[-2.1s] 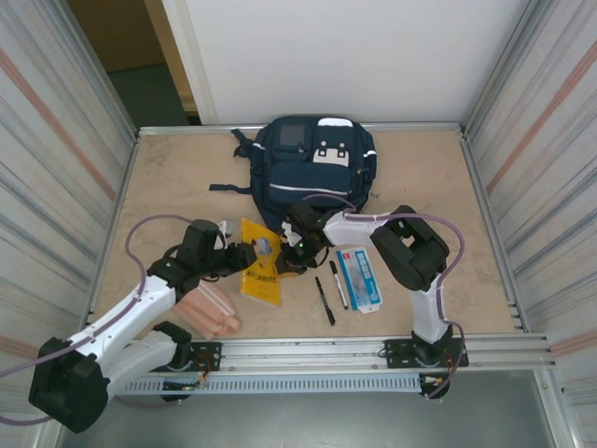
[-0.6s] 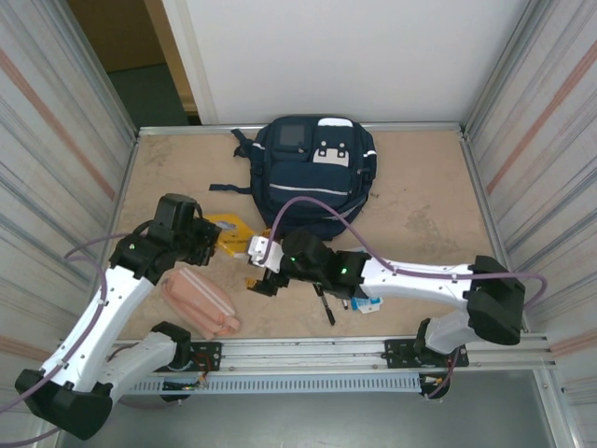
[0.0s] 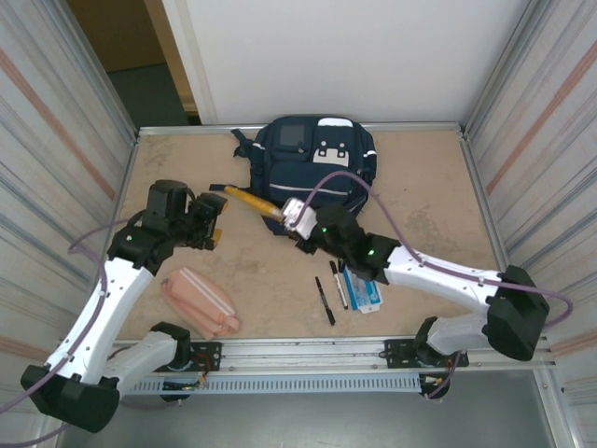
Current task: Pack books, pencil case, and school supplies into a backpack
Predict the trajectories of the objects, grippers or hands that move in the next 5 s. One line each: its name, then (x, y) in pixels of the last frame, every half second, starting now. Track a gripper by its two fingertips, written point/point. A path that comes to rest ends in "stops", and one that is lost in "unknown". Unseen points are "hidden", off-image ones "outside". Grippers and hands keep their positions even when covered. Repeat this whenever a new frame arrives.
yellow book: (254, 202) (367, 133) (372, 137) (365, 155) (305, 223) (297, 225) (304, 201) (304, 186) hidden (306, 186) hidden
navy backpack: (311, 175) (311, 175) (312, 174) (312, 175) (309, 182) (307, 192) (307, 194) (307, 193) (308, 193) (309, 196) (310, 197)
robot's left gripper: (199, 225)/(203, 202) (228, 199)/(246, 183) (250, 189)/(266, 180) (261, 185)/(261, 185) (259, 171)/(259, 170) (258, 162)/(258, 161) (263, 157)/(264, 157) (266, 153)/(266, 153) (264, 156)/(264, 156) (265, 160)/(265, 159) (263, 167)/(263, 167)
robot's right gripper: (292, 218)/(294, 215) (382, 162)/(386, 161) (391, 167)/(396, 167) (381, 176)/(385, 175) (340, 225)/(341, 221) (325, 233)/(326, 229) (328, 209)/(329, 206) (318, 191)/(319, 189) (309, 182)/(310, 178) (305, 209)/(308, 193) (305, 238)/(305, 218)

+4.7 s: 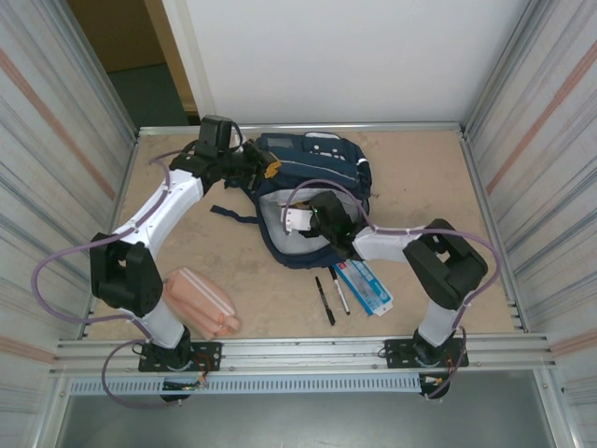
navy backpack: (310, 197) (311, 197) (306, 198) (305, 198) (305, 197) (283, 198) (277, 199) (277, 199) (266, 197) (253, 194) (249, 195)
robot's left gripper: (263, 160)/(263, 160) (262, 175)/(262, 175) (241, 200)/(257, 182) (224, 191)/(242, 178) (235, 190)/(243, 185) (212, 210)/(213, 209) (219, 243)/(224, 237) (216, 241)/(217, 240) (212, 242)/(212, 241) (212, 234)/(212, 234) (215, 234)/(215, 234)
robot's right gripper: (303, 215)/(306, 196) (300, 265)/(296, 242) (299, 262)/(303, 223) (349, 185)/(379, 191) (343, 211)/(361, 220) (319, 198)/(333, 204) (319, 174)/(336, 179) (305, 226)/(327, 224) (287, 251)/(308, 244) (284, 210)/(304, 206) (265, 242)/(285, 234)

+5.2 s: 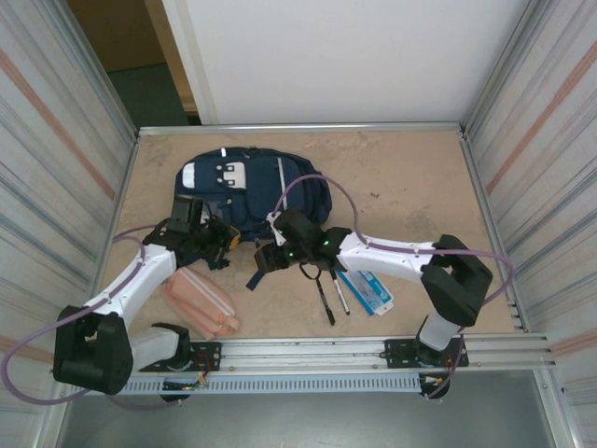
navy backpack: (251, 196) (254, 197) (255, 199) (256, 199) (259, 196) (271, 185) (259, 187) (260, 189) (261, 187) (257, 191) (257, 192)
robot's left gripper: (221, 234)/(221, 234) (223, 232)/(223, 232) (224, 234)/(225, 234) (218, 240)/(218, 240) (217, 236)/(217, 236) (211, 213)/(219, 202) (201, 245)/(212, 230) (214, 241)/(215, 240) (206, 216)/(212, 207) (196, 250)/(205, 232) (208, 242)/(208, 242)
robot's right gripper: (261, 257)/(277, 250) (254, 246)/(266, 242) (262, 246)/(264, 246) (281, 252)/(282, 252) (304, 248)/(305, 248) (275, 244)/(276, 244) (242, 254)/(242, 253) (271, 260)/(272, 259) (277, 246)/(277, 246) (237, 251)/(238, 251) (239, 256)/(239, 256)

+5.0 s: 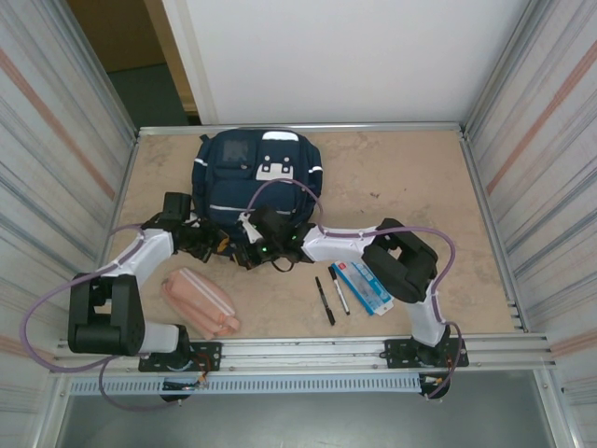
navy backpack: (257, 192) (257, 191) (271, 192) (286, 192) (290, 192) (292, 190) (291, 189) (287, 191) (290, 190) (296, 188) (298, 185)
robot's left gripper: (208, 242)/(208, 242) (206, 237)/(206, 237) (203, 195)/(210, 186) (206, 236)/(217, 223) (215, 224)/(215, 224) (212, 219)/(212, 219) (215, 221)/(215, 220) (212, 219)/(223, 211) (220, 219)/(234, 209) (233, 215)/(242, 207) (249, 192)/(249, 192)
robot's right gripper: (238, 256)/(239, 256) (290, 241)/(291, 241) (254, 237)/(254, 237) (242, 244)/(242, 244) (263, 251)/(263, 251) (300, 256)/(301, 256) (318, 249)/(324, 247) (335, 222)/(351, 219) (330, 223)/(346, 222) (326, 232)/(341, 230) (333, 233)/(348, 231)

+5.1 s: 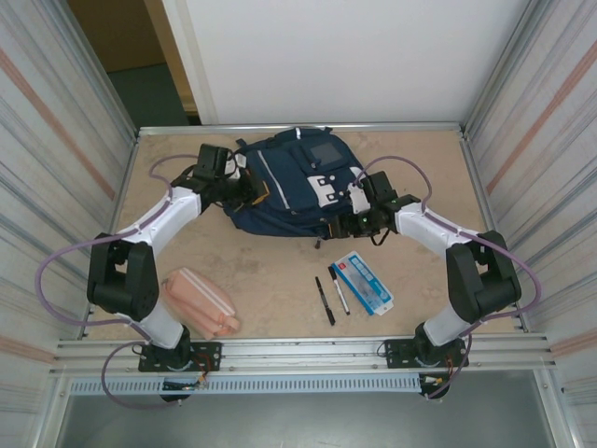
navy backpack: (298, 185) (298, 185) (298, 186) (298, 187) (298, 188) (300, 189) (305, 189) (308, 189) (310, 192) stops
robot's left gripper: (252, 189)/(252, 189) (256, 186)/(256, 185) (256, 186)/(256, 185) (257, 186)/(257, 185) (250, 192)/(251, 192) (259, 191)/(259, 191) (263, 193)/(263, 193) (264, 195)/(264, 195) (267, 199)/(267, 199) (265, 199)/(265, 199) (254, 207)/(264, 203)
robot's right gripper: (335, 231)/(350, 230) (335, 223)/(349, 225) (324, 225)/(337, 226) (328, 225)/(329, 225) (327, 222)/(328, 222) (280, 233)/(283, 233) (294, 234)/(303, 235) (307, 221)/(318, 208) (300, 223)/(304, 204) (293, 213)/(293, 212) (292, 199)/(293, 198)

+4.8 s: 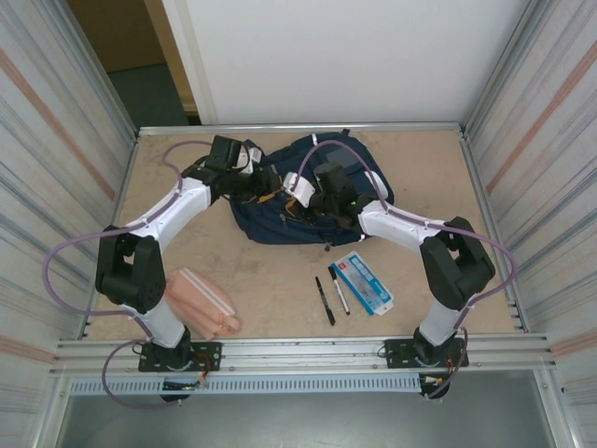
navy backpack: (312, 190) (315, 192) (317, 194) (320, 196) (325, 197) (332, 197) (335, 198) (336, 200) (338, 204) (339, 207) (340, 210)
robot's left gripper: (258, 189)/(267, 184) (258, 210)/(271, 208) (258, 208)/(265, 208) (262, 209)/(264, 209) (252, 209)/(253, 208) (241, 212)/(248, 211) (273, 214)/(284, 214) (266, 212)/(278, 213) (280, 213)/(280, 213) (263, 199)/(272, 203) (271, 203)/(279, 214)
robot's right gripper: (291, 203)/(292, 201) (290, 200)/(291, 199) (289, 201)/(290, 200) (294, 203)/(295, 202) (300, 208)/(301, 206) (318, 215)/(318, 213) (319, 214)/(319, 213) (322, 214)/(322, 213) (323, 217)/(324, 215) (329, 223)/(329, 221) (330, 226)/(330, 224)

